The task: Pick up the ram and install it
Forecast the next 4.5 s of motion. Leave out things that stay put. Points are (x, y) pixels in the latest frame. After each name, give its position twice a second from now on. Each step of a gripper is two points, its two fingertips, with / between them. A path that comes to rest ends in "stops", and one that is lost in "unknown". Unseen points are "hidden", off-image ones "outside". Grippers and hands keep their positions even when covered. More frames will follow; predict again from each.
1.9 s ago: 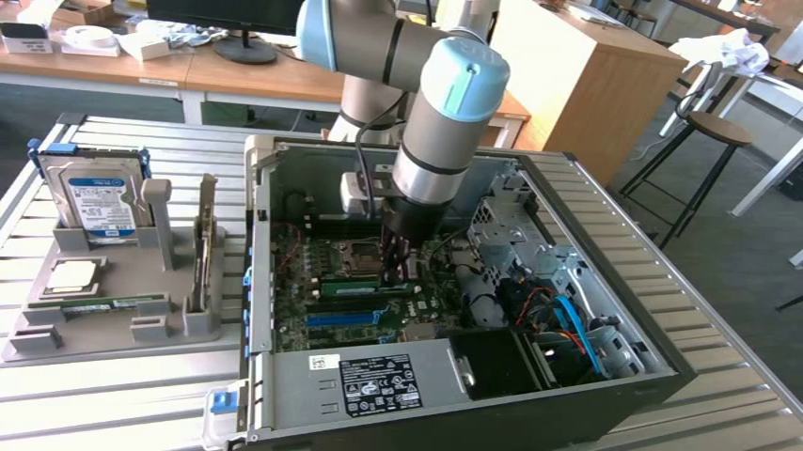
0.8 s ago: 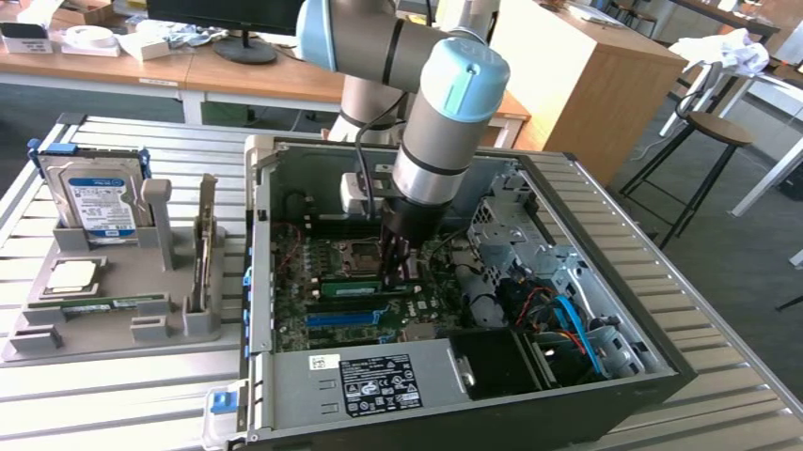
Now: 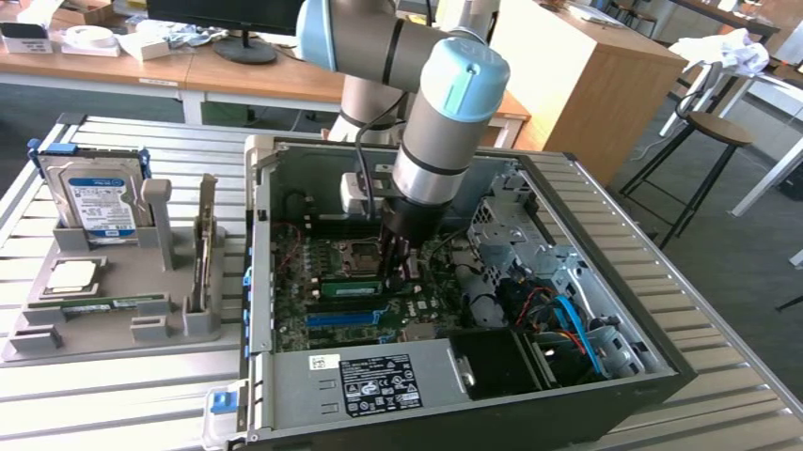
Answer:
gripper: (382, 275)/(386, 291) (383, 273)/(387, 288) (385, 266)/(389, 282) (387, 258)/(391, 274) (390, 250)/(394, 266) (392, 241)/(396, 257) (395, 233)/(399, 248) (397, 224)/(402, 239) (400, 215)/(404, 231) (402, 207)/(407, 222)

